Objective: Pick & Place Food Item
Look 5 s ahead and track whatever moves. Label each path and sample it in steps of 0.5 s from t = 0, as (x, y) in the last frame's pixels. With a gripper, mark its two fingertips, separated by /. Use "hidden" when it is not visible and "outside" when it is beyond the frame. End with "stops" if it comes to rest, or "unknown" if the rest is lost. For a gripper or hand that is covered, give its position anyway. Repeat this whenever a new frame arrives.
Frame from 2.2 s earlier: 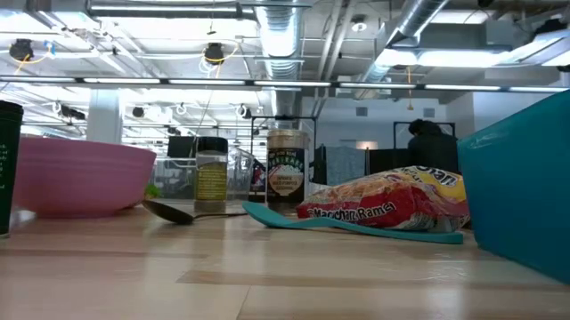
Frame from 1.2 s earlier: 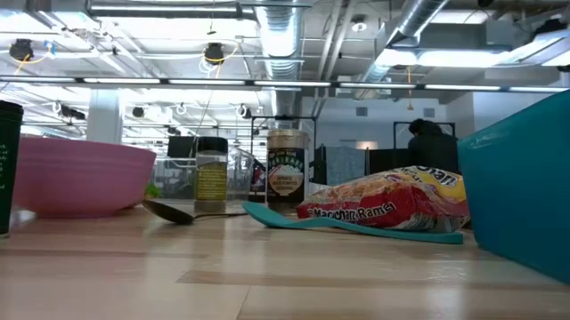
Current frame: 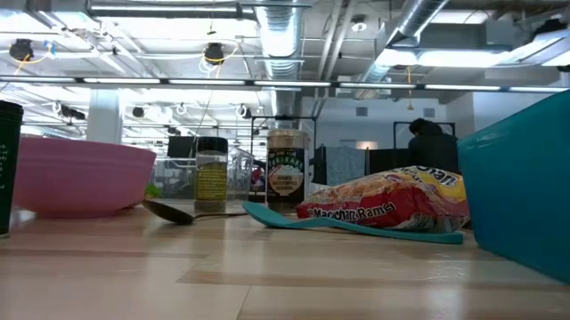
robot's right gripper: outside outside outside (444, 4)/(444, 4) (484, 26)/(484, 26) (494, 51)/(494, 51) (540, 63)/(540, 63) outside outside outside outside

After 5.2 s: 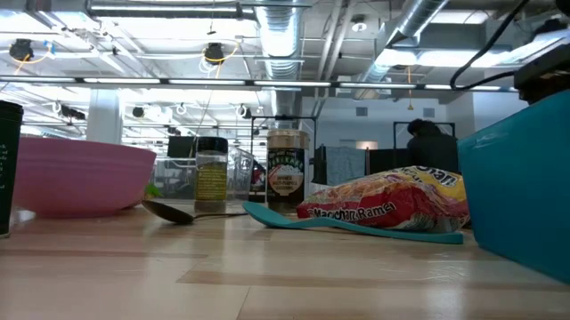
robot's right gripper: outside outside outside (554, 165)/outside outside (565, 188)/outside (547, 184)/outside outside (567, 195)/outside (556, 197)/(566, 202) (557, 196)/(557, 196)

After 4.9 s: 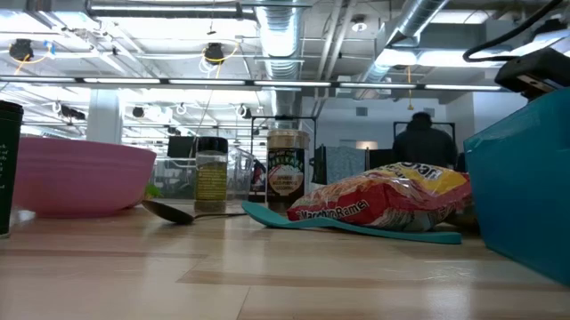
blue and yellow ramen packet: hidden (512, 182) (506, 145) (487, 105) (458, 76) (430, 67) (398, 72) (364, 79) (345, 174) (351, 189) (351, 189)
robot's right gripper: (558, 198)/(559, 198) (544, 155)/(545, 155) (521, 104)/(521, 104) (488, 66)/(488, 66) (454, 40)/(454, 40) (432, 33)/(432, 33) (394, 21)/(394, 21) outside outside (395, 72)/(395, 72) (401, 106)/(401, 106)

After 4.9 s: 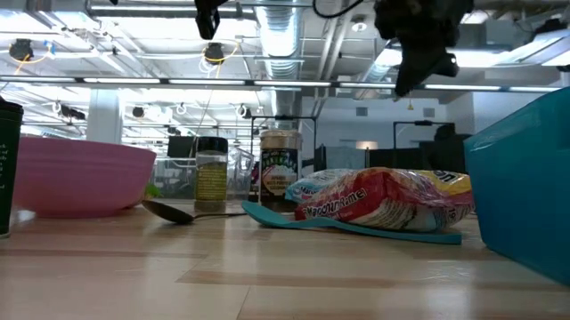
robot's right gripper: (400, 97)/(400, 97) (408, 120)/(412, 123) (413, 109)/(421, 116) (391, 78)/(406, 93) (359, 107)/(376, 120) (320, 92)/(335, 108) (329, 100)/(335, 114) (391, 87)/(391, 94) (421, 116)/(425, 124) (406, 156)/(421, 170) (383, 162)/(414, 191)

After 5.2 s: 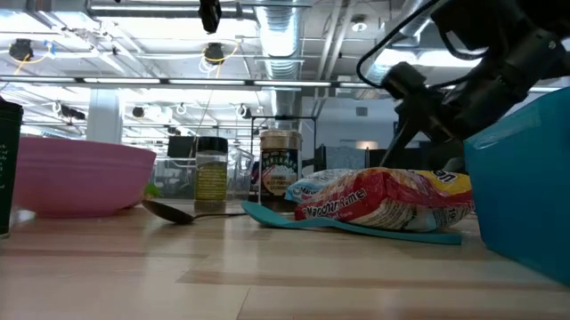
blue and yellow ramen packet: (351, 189) (348, 190) (348, 191) (347, 191) (349, 180) (372, 146) (388, 90) (386, 50) (379, 25) (378, 17) (378, 17)
robot's left gripper: outside outside outside outside outside outside outside outside outside (296, 14)/outside (302, 16)/outside
robot's right gripper: (381, 172)/(412, 200) (369, 181)/(393, 206) (370, 184)/(384, 198) (375, 188)/(376, 189) (377, 174)/(377, 174) (382, 118)/(382, 118) (394, 43)/(394, 43) outside outside outside outside

